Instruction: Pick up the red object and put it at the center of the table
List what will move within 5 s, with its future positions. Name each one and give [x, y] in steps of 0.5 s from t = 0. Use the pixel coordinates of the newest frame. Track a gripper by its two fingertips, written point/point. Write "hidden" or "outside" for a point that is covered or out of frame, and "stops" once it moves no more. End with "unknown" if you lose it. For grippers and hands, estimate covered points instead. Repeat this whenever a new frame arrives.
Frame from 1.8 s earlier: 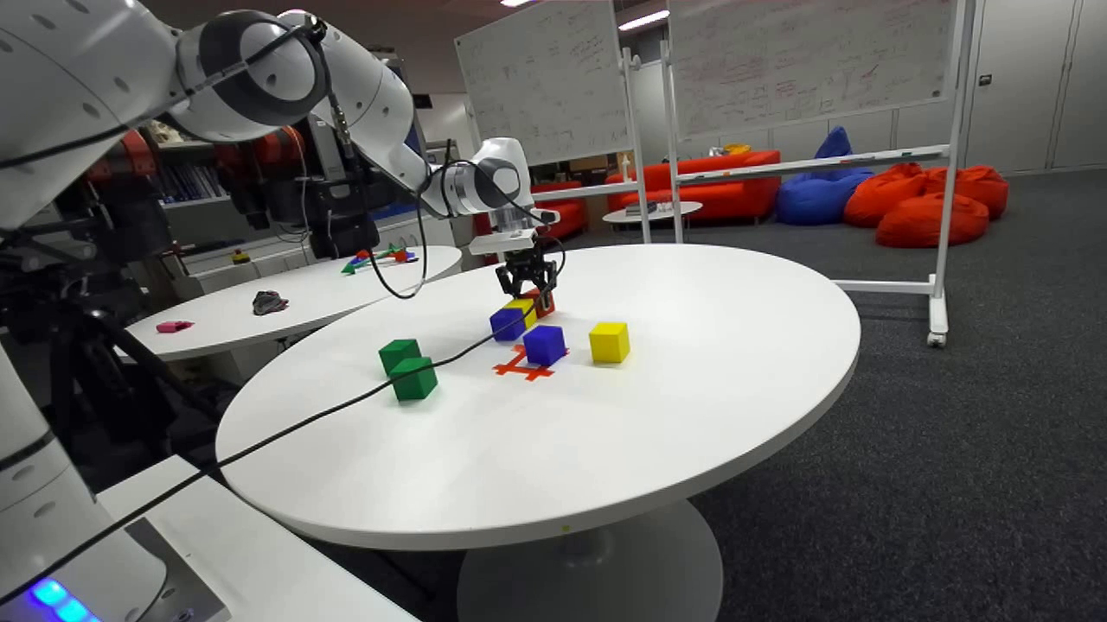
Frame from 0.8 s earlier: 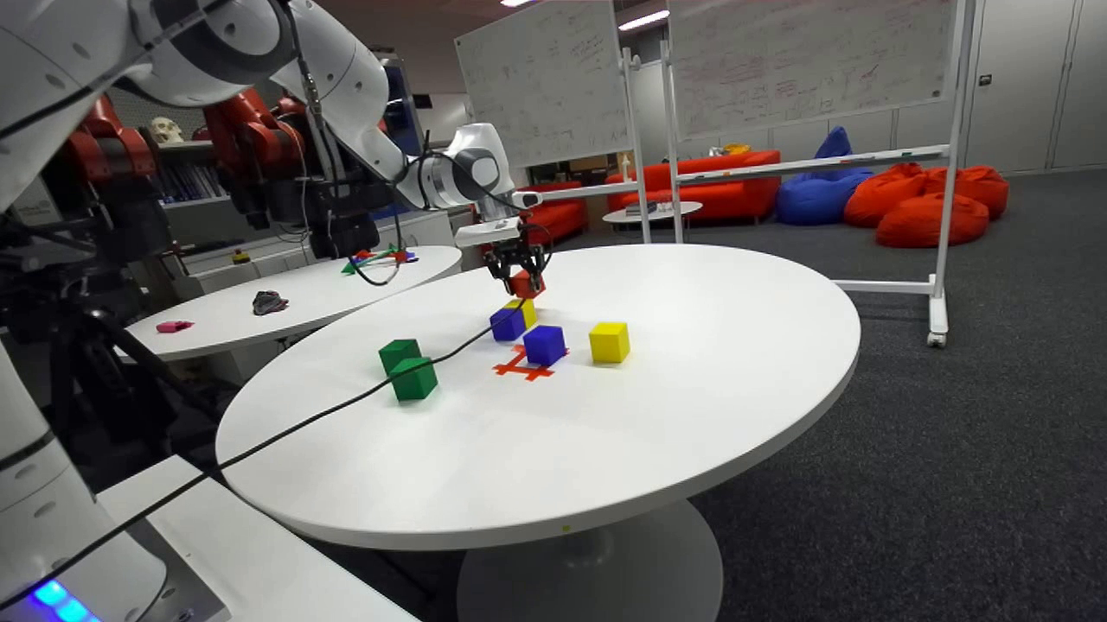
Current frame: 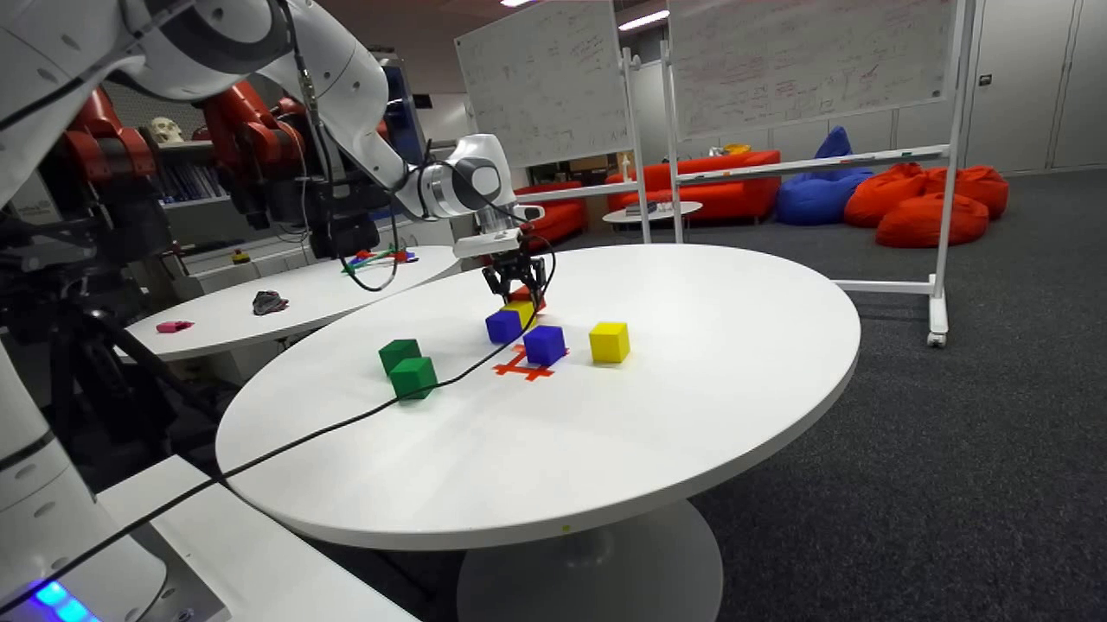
red cube: [528, 301] [524, 304] [518, 293] [512, 282] [510, 286] [515, 298] [518, 304] [522, 312] [528, 320] [529, 321] [515, 321]
gripper: [538, 308]/[515, 310] [535, 311]/[512, 314] [530, 299]/[508, 301] [522, 284]/[500, 287] [517, 291]/[494, 294] [525, 306]/[502, 307] [528, 311]/[504, 312] [529, 321]/[505, 321] [535, 331]/[511, 331] stops

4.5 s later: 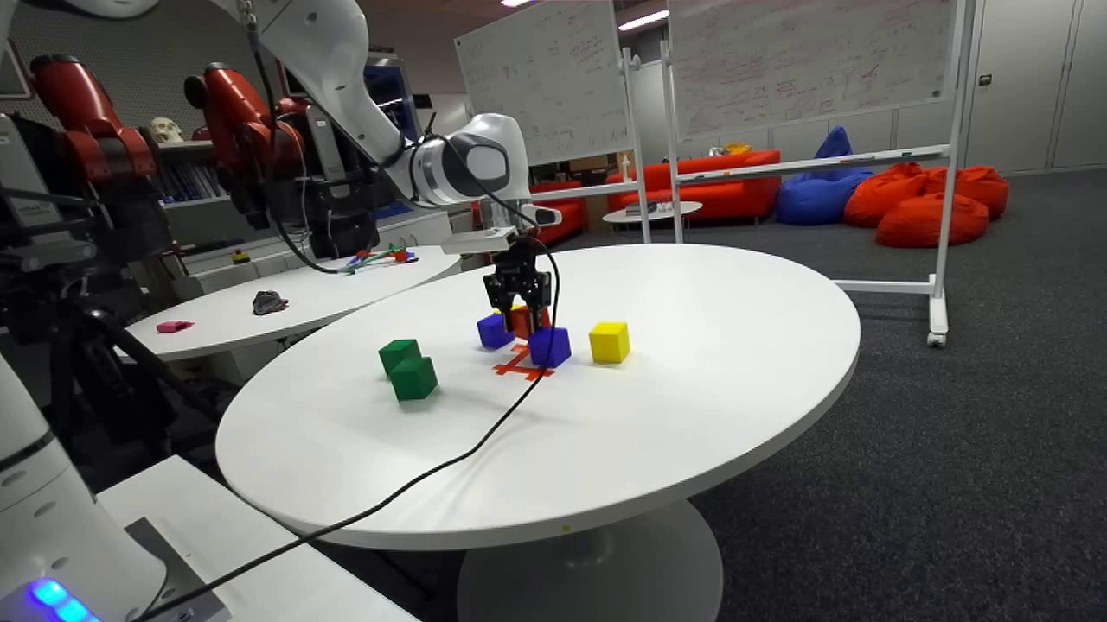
red cube: [529, 321] [514, 321] [500, 321] [491, 321] [509, 321] [526, 320] [536, 325] [540, 331] stops
blue cube: [495, 330] [485, 328] [475, 326] stops
gripper: [538, 333]/[514, 332] [539, 334]/[516, 333] [505, 329]/[481, 329] [497, 328]/[474, 329] [515, 329]/[492, 330] [535, 330]/[511, 330] [544, 335]/[520, 334] [548, 349]/[525, 346] stops

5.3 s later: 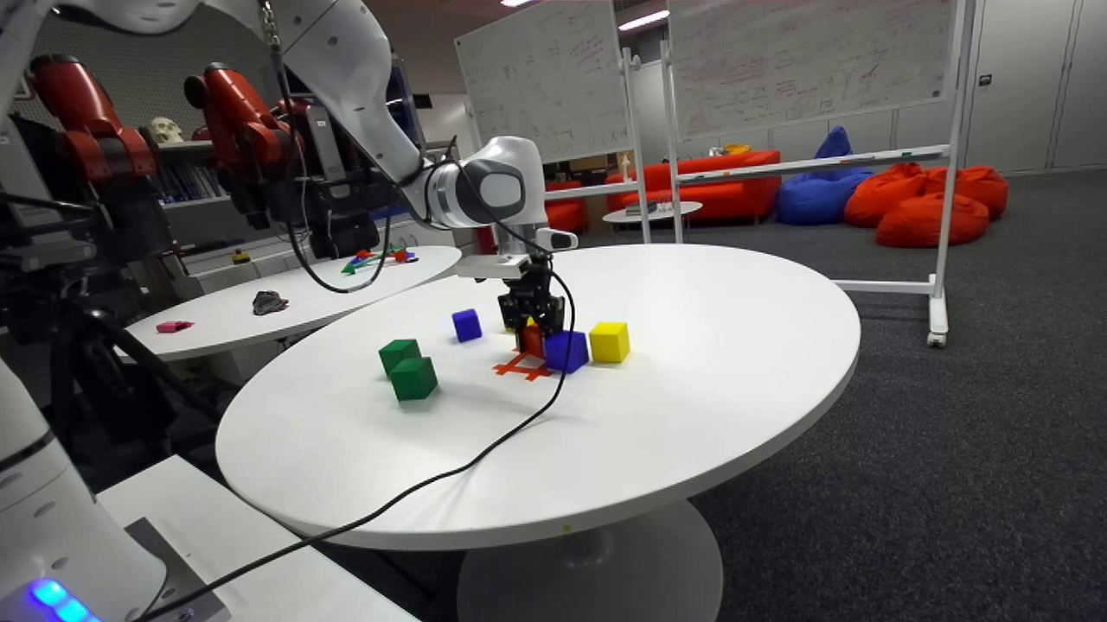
red cube: [541, 340] [534, 338] [524, 336] [517, 331] [515, 330] [515, 330] [513, 329] [511, 329] [515, 330] [530, 334] [548, 337]
gripper: [549, 356]/[526, 353] [544, 355]/[520, 351] [533, 353]/[510, 350] [523, 334]/[490, 333] [524, 329]/[487, 330] [524, 330]/[487, 330] [524, 330]/[487, 331] [520, 335]/[492, 335] [520, 336]/[498, 337] [539, 341]/[517, 341] [555, 348]/[533, 345]

